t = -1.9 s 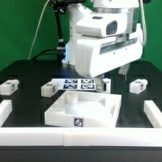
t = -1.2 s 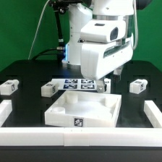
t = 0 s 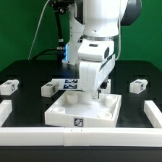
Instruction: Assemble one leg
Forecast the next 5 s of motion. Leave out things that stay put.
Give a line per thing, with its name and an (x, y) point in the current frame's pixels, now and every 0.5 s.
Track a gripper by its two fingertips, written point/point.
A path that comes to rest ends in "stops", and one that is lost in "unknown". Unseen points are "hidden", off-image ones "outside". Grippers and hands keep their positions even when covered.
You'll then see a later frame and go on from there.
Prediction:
white square tabletop: (85, 110) (85, 110) (85, 110) (84, 113) (84, 113) (89, 115) (100, 116) (116, 117) (119, 117) stops
robot gripper: (95, 100)/(103, 88) (94, 105)/(101, 93) (95, 105)/(97, 100) (95, 103)/(96, 101) (95, 103)/(96, 101) (98, 104)/(99, 102) (105, 105)/(105, 103) (116, 106)/(116, 103) (119, 107)/(118, 102) (119, 108)/(118, 100) (119, 109)/(118, 99)

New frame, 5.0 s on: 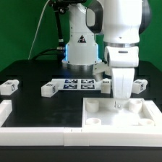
robot gripper: (119, 109)/(118, 99) (115, 99)/(120, 89) (110, 89)/(122, 80) (107, 85)/(129, 80) (110, 82)/(138, 83) (114, 80)/(139, 84) (122, 79)/(148, 83) (120, 80)/(146, 83) (118, 80)/(143, 85) (120, 81)/(145, 86) (122, 83)/(147, 87)

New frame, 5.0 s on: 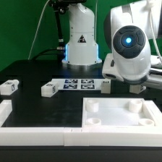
white table leg with tags: (138, 86) (137, 86) (135, 83) (134, 75) (135, 73) (136, 77) (139, 79) (141, 75) (140, 75) (137, 76) (144, 84)
robot gripper: (122, 83)/(147, 87) (127, 83)/(143, 86) (129, 81)/(141, 83) (128, 73)/(140, 74) (128, 72)/(141, 73) (129, 75)/(143, 75) (132, 76)/(147, 74) (134, 71)/(149, 68) (132, 70)/(148, 68) (130, 71)/(147, 69) (134, 79)/(152, 75)

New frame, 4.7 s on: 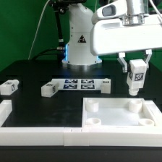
white table leg with tags: (136, 77) (144, 86) (145, 90) (144, 95) (146, 99) (150, 101) (151, 101) (149, 104) (147, 106) stops
robot gripper: (129, 72)/(146, 69) (135, 81)/(153, 77) (136, 85)/(154, 81) (134, 89)/(153, 86) (136, 94)/(155, 90) (141, 95)/(159, 91) (142, 96)/(160, 92) (139, 99)/(158, 95) (135, 101)/(159, 96) (131, 102)/(161, 96) (131, 102)/(161, 95)

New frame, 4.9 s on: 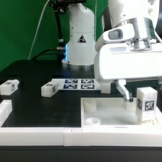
robot gripper: (131, 102)/(161, 96) (129, 100)/(161, 94) (128, 97)/(161, 91) (133, 96)/(160, 91) (138, 96)/(158, 91) (140, 94)/(157, 93) (138, 93)/(158, 95) (134, 93)/(160, 95) (130, 94)/(161, 96) (131, 96)/(161, 94) (136, 98)/(160, 93)

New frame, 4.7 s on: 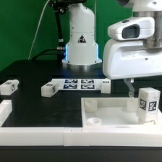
robot gripper: (132, 98)/(161, 92) (138, 98)/(159, 93) (143, 97)/(157, 94) (142, 97)/(158, 95) (141, 94)/(156, 98) (140, 92)/(154, 100) (133, 94)/(160, 99) (129, 98)/(161, 95) (131, 98)/(159, 97) (133, 97)/(156, 99) (135, 96)/(153, 101)

